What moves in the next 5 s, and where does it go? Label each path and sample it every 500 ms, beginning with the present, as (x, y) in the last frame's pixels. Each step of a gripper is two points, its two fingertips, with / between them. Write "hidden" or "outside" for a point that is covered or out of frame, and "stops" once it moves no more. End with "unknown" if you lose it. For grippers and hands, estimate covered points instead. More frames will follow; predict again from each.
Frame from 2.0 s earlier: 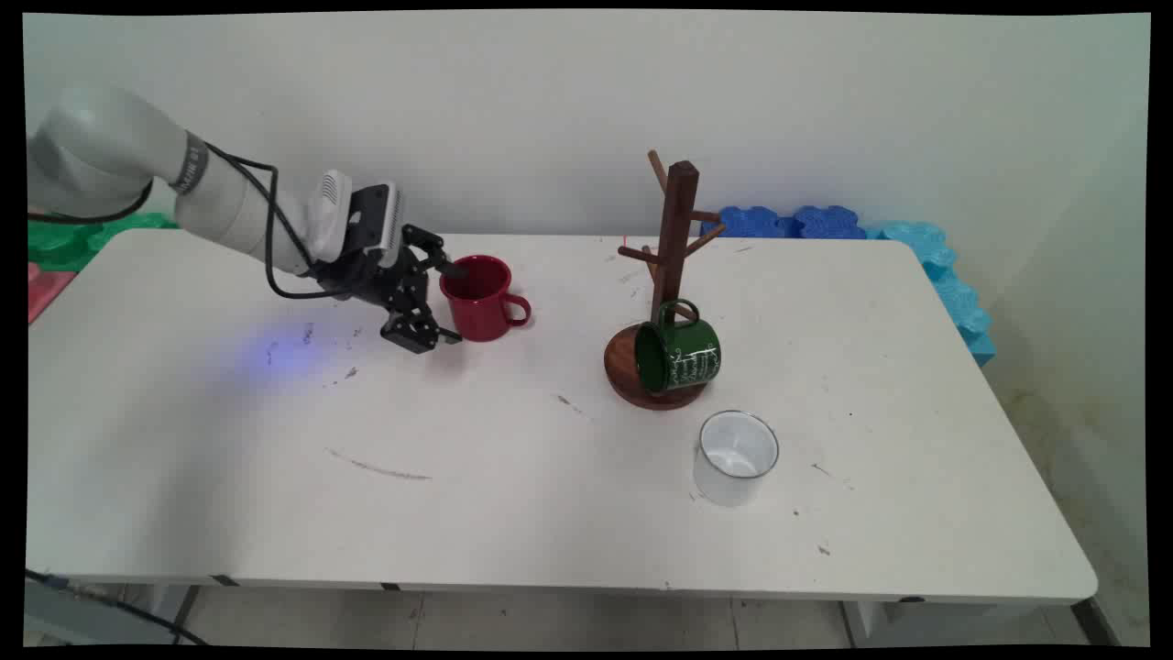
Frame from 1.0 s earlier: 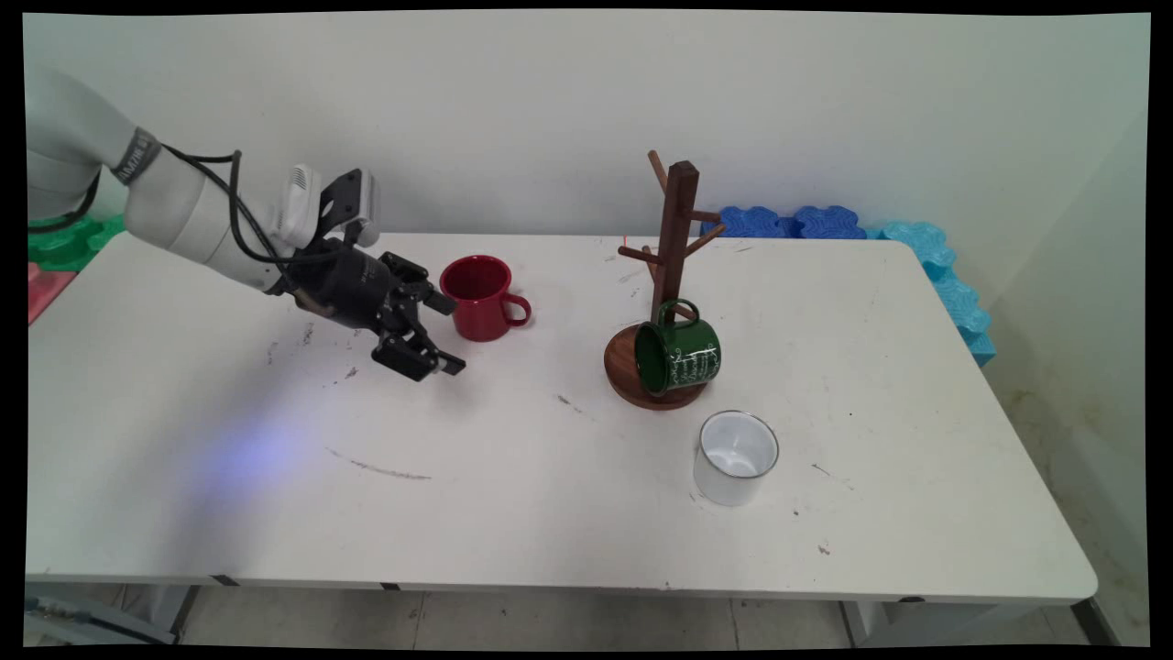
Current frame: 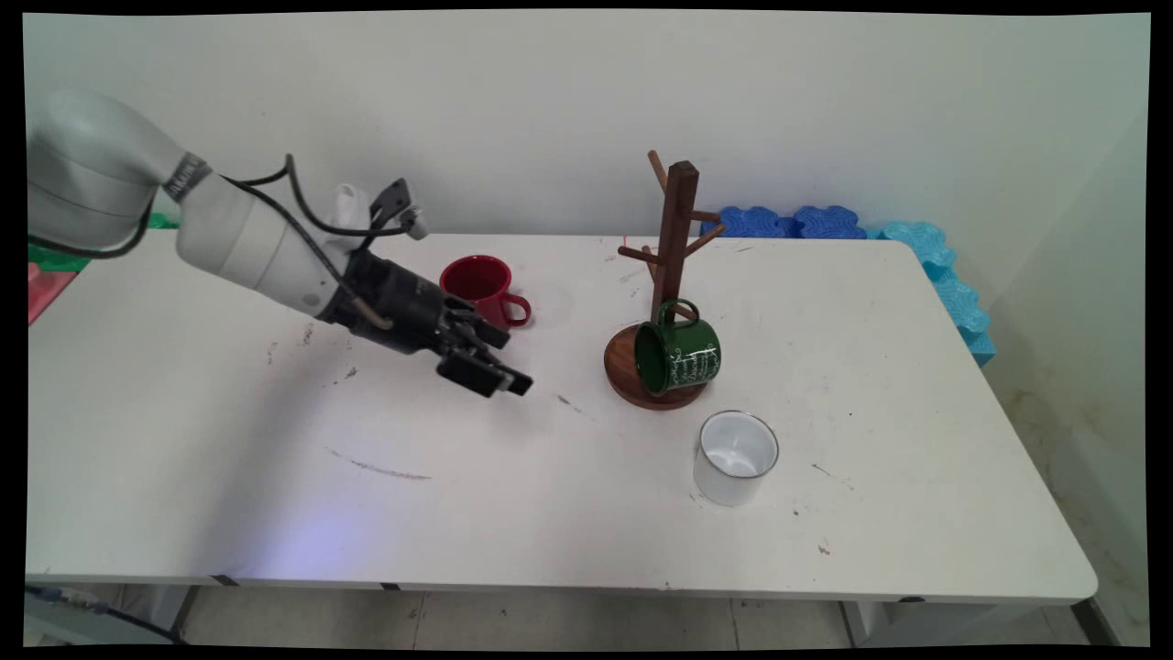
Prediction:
robot gripper: (528, 387)/(506, 341) (577, 385)/(549, 343) (623, 381)/(588, 346) (658, 381)/(624, 348) (683, 384)/(647, 351) (705, 386)/(666, 352) (718, 387)/(676, 352) (721, 387)/(680, 352) (713, 381)/(688, 358) (705, 374)/(695, 364) (705, 369)/(698, 362)

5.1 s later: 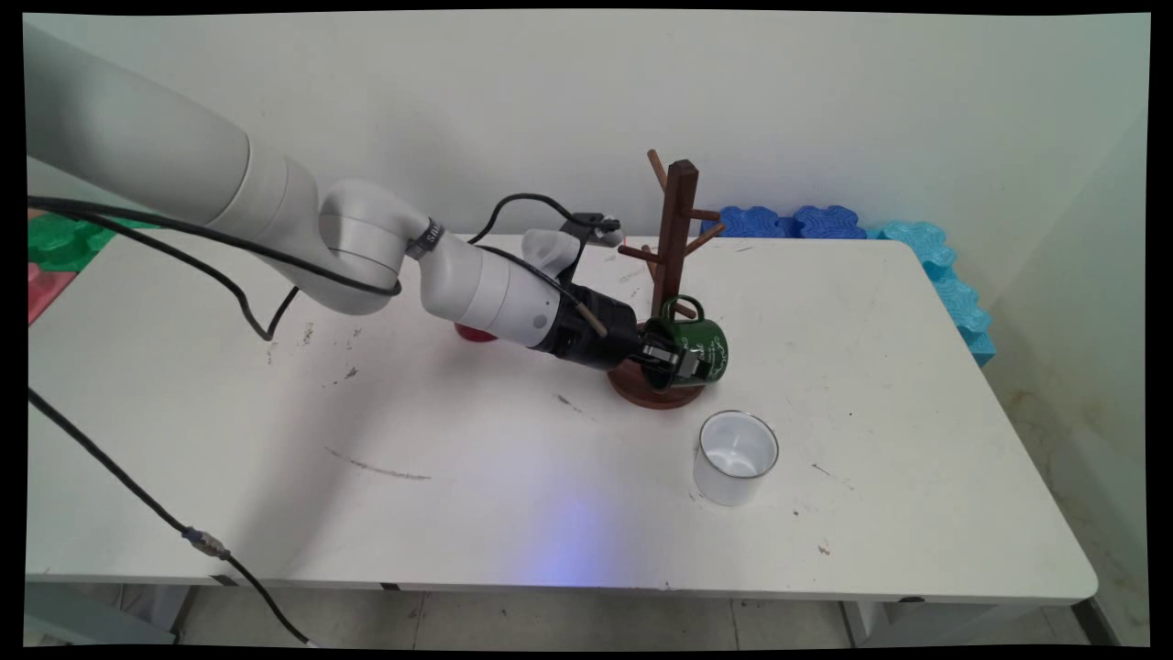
green mug: (686, 346) (684, 343) (683, 344) (682, 345) (683, 348) (688, 352) (686, 354) (674, 354) (614, 338) (548, 329) (517, 337)
robot gripper: (706, 368)/(698, 361) (702, 365)/(695, 358) (699, 368)/(693, 360) (697, 372)/(691, 363) (695, 376)/(690, 367) (696, 381)/(693, 372) (690, 384)/(687, 375) (672, 384)/(670, 375) (606, 369)/(606, 360) (535, 360)/(537, 351) (502, 368)/(505, 358)

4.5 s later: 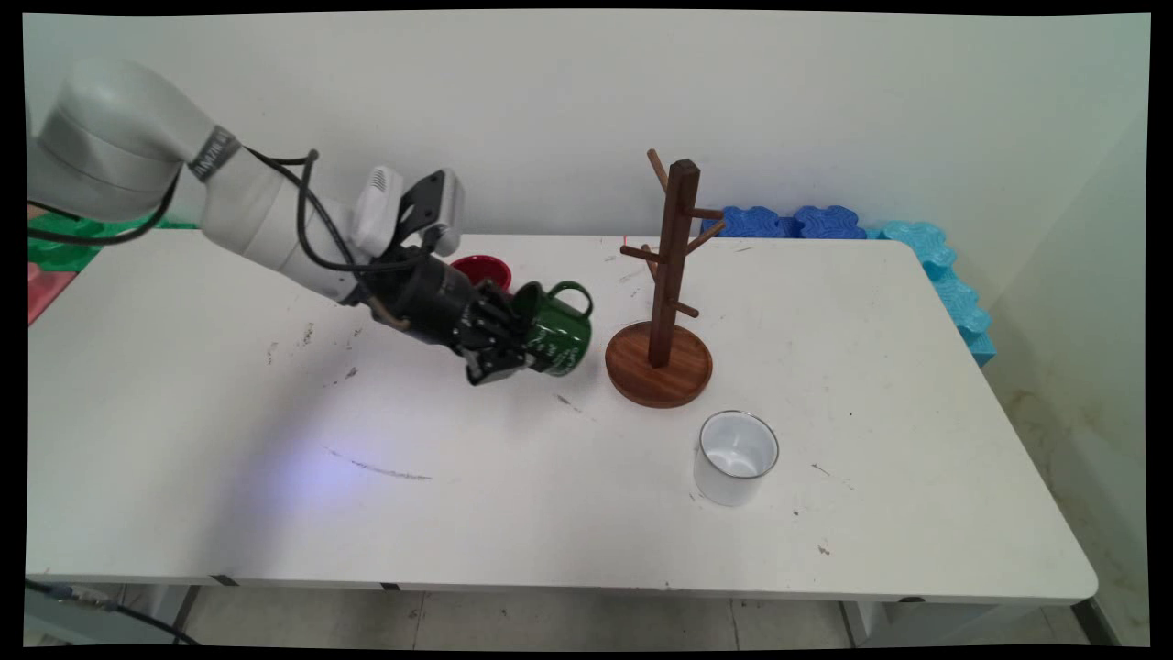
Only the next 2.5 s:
green mug: (550, 328) (519, 337) (488, 345) (476, 359) (475, 368) (478, 374)
robot gripper: (537, 359)/(539, 350) (504, 367)/(507, 358) (472, 375)/(475, 366) (458, 386)/(462, 377) (455, 394)/(460, 381) (456, 400)/(462, 381)

